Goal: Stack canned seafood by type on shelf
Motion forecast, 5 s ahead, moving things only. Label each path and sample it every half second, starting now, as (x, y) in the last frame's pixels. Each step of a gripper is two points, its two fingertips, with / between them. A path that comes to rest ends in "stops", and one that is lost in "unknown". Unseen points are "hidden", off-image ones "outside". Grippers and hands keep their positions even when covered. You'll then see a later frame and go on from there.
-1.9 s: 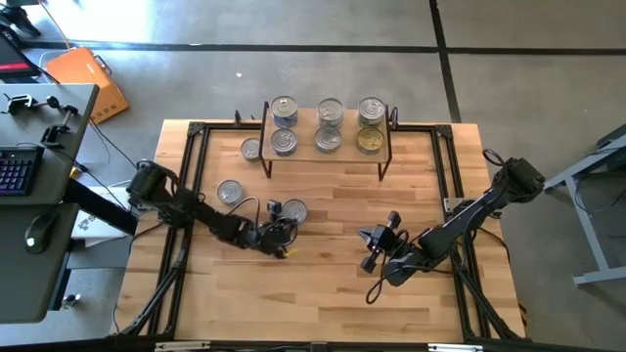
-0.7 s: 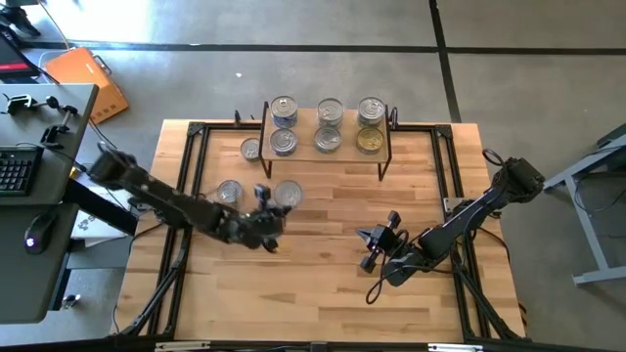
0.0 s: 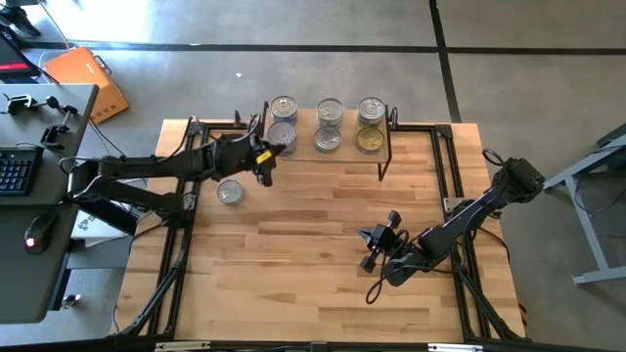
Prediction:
teal-label can with silver lid: (230, 193) (230, 193) (230, 193) (230, 193) (230, 193) (230, 193) (230, 193) hidden hidden (248, 202) (284, 226)
robot's left gripper: (285, 145)/(285, 145) (286, 144)/(286, 144) (286, 145)/(286, 146) (278, 137)/(279, 141) (240, 159)/(241, 163) (242, 161)/(244, 164) (242, 171)/(243, 176) (253, 195)/(252, 198) (239, 189)/(239, 189) (249, 203)/(249, 204) (280, 241)/(280, 241)
robot's right gripper: (357, 230)/(357, 230) (357, 230)/(357, 230) (357, 230)/(357, 230) (357, 230)/(357, 230) (357, 230)/(357, 229) (356, 224)/(356, 224) (356, 222)/(356, 222) (355, 219)/(355, 219) stops

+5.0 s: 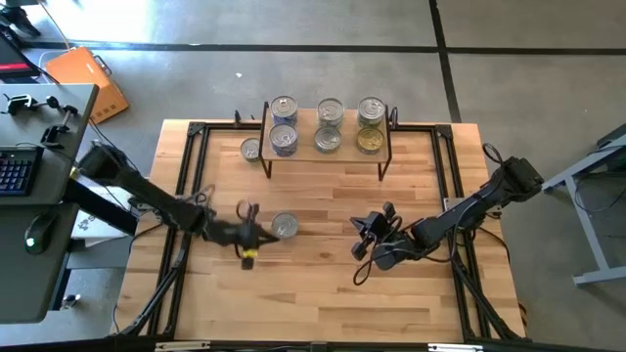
teal-label can with silver lid: (284, 226) (285, 225) (284, 223) (295, 228) (308, 227) (327, 197) (327, 148) (331, 179) (332, 186) (332, 186) (334, 198)
robot's left gripper: (280, 239)/(280, 239) (294, 245)/(293, 252) (288, 229)/(287, 237) (291, 235)/(291, 235) (307, 244)/(307, 244) (331, 209)/(331, 209) (328, 143)/(328, 143) (326, 170)/(326, 170) (326, 210)/(326, 210) (327, 197)/(327, 197) (335, 201)/(335, 201)
robot's right gripper: (351, 219)/(351, 219) (333, 234)/(333, 234) (332, 239)/(332, 239) (331, 245)/(331, 245) (340, 254)/(340, 254) (346, 251)/(346, 251) (347, 252)/(347, 251) (347, 252)/(347, 251) (350, 244)/(350, 243) (346, 241)/(349, 237) (346, 243)/(349, 238)

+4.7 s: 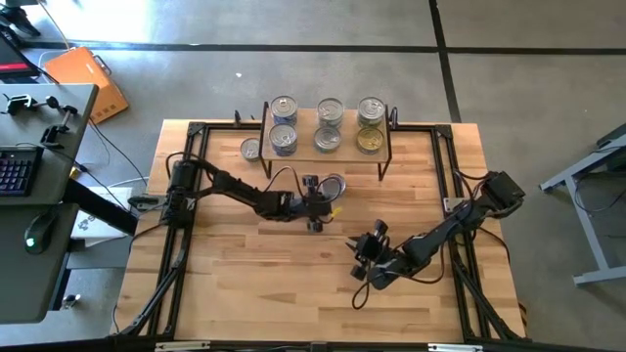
teal-label can with silver lid: (333, 186) (335, 207) (337, 228) (339, 248) (340, 258) (340, 261) (333, 255) (321, 257) (314, 258) (308, 257) (306, 257)
robot's left gripper: (330, 197)/(330, 197) (336, 191)/(336, 191) (336, 193)/(336, 193) (342, 241)/(342, 241) (337, 251)/(337, 251) (341, 246)/(341, 246) (338, 247)/(338, 247) (329, 248)/(329, 248) (321, 236)/(321, 236) (299, 227)/(299, 227) (285, 239)/(285, 239)
robot's right gripper: (346, 242)/(349, 238) (346, 243)/(349, 238) (346, 243)/(349, 238) (350, 253)/(352, 248) (348, 280)/(346, 268) (345, 273)/(344, 260) (336, 258)/(338, 246) (335, 250)/(339, 238) (333, 254)/(335, 242) (338, 264)/(339, 251) (328, 272)/(327, 259)

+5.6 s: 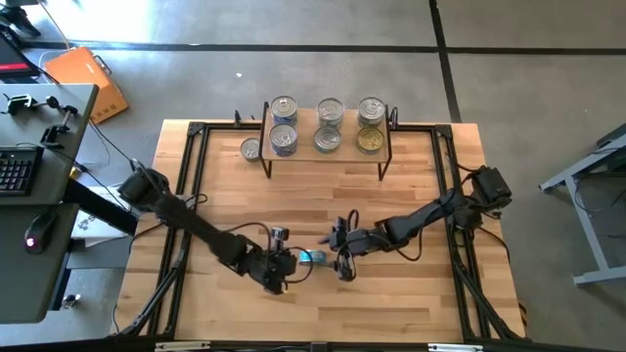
teal-label can with silver lid: (312, 257) (315, 253) (311, 258) (308, 262) (313, 258) (315, 248) (307, 235) (314, 229) (324, 217) (326, 194) (326, 168)
robot's left gripper: (297, 257)/(297, 257) (302, 244)/(302, 244) (305, 248)/(301, 254) (300, 264)/(293, 276) (306, 265)/(301, 271) (303, 253)/(302, 254) (301, 245)/(301, 245) (308, 240)/(308, 240) (319, 230)/(319, 230) (326, 208)/(326, 208) (325, 180)/(325, 180)
robot's right gripper: (320, 265)/(320, 245) (319, 257)/(318, 246) (319, 238)/(319, 235) (315, 232)/(315, 232) (335, 249)/(335, 249) (355, 253)/(355, 253) (356, 250)/(356, 250) stops

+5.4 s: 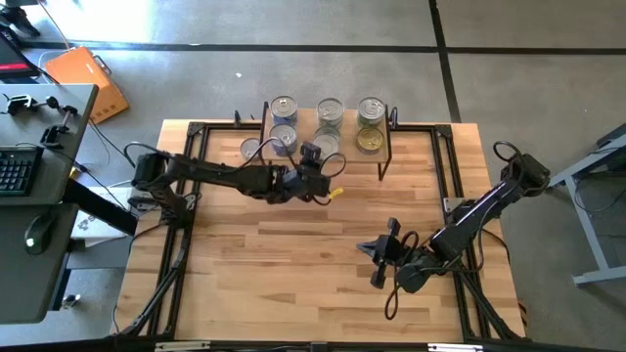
teal-label can with silver lid: (326, 148) (327, 138) (327, 135) (329, 138) (330, 142) stops
robot's left gripper: (323, 160)/(323, 160) (325, 150)/(325, 150) (325, 143)/(325, 143) (327, 147)/(327, 147) (328, 145)/(327, 150) (305, 163)/(305, 168) (254, 199)/(255, 202) (242, 174)/(247, 178) (237, 158)/(248, 166) (239, 151)/(246, 155) (244, 151)/(246, 152)

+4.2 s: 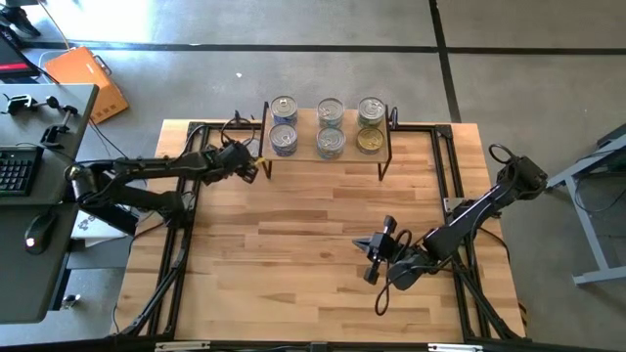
silver pull-tab can: (251, 150) (248, 156) (244, 163) (247, 175) (274, 206) (297, 231) (300, 233) (314, 242) (326, 249) stops
robot's left gripper: (235, 157)/(245, 163) (241, 148)/(246, 150) (247, 155)/(248, 155) (235, 182)/(235, 182) (270, 216)/(270, 216) (292, 238)/(292, 238) (287, 244)/(287, 244) (304, 223)/(304, 223) (310, 231)/(310, 231) (311, 238)/(311, 238) (316, 239)/(316, 239)
robot's right gripper: (353, 241)/(353, 241) (353, 241)/(353, 241) (353, 241)/(353, 241) (353, 241)/(353, 241) (353, 240)/(353, 240) (345, 236)/(345, 236) (316, 216)/(316, 216) (320, 238)/(320, 238) (337, 281)/(337, 281) (329, 271)/(325, 262) (329, 262)/(329, 261)

